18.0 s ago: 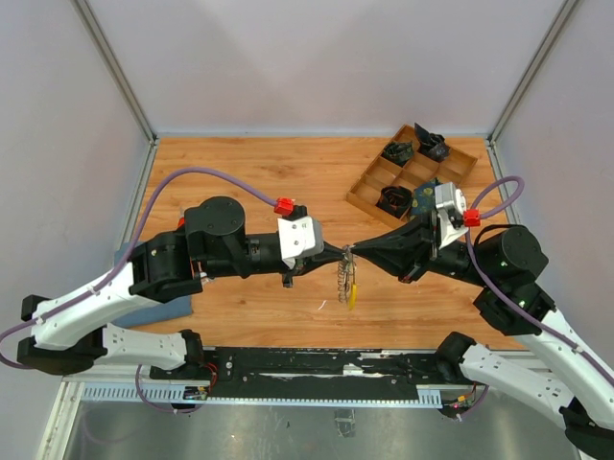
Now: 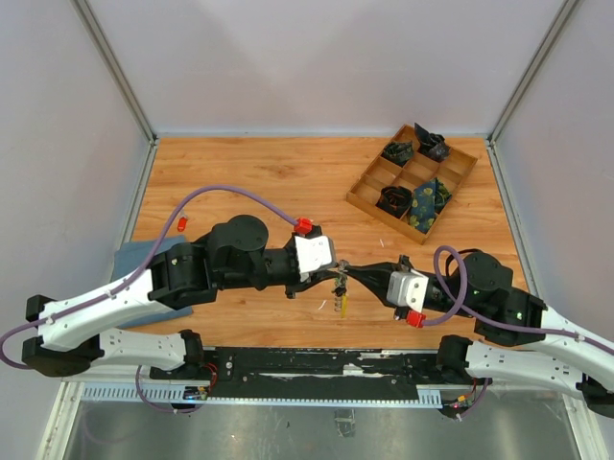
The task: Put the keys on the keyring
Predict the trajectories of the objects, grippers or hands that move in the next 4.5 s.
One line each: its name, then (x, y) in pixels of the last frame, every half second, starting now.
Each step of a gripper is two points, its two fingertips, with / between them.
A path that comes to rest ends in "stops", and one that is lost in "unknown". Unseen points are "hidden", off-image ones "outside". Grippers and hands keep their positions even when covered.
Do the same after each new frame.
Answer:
keyring with yellow sleeve and keys: (341, 289) (342, 287) (343, 284) (344, 281) (342, 280) (342, 282) (339, 275) (322, 261) (320, 267) (314, 271)
robot's left gripper: (338, 267)/(339, 275) (338, 266)/(339, 271) (328, 248)/(330, 256) (340, 257)/(342, 263) (341, 262)/(341, 262) (342, 262)/(342, 262) (337, 253)/(337, 253) (315, 243)/(315, 243) (304, 248)/(304, 248) (282, 224)/(302, 230)
robot's right gripper: (344, 269)/(344, 269) (347, 257)/(347, 256) (346, 252)/(346, 252) (342, 255)/(343, 255) (340, 259)/(340, 258) (342, 262)/(343, 259) (354, 257)/(365, 237) (361, 252)/(390, 227) (357, 276)/(386, 249) (352, 291)/(379, 266)

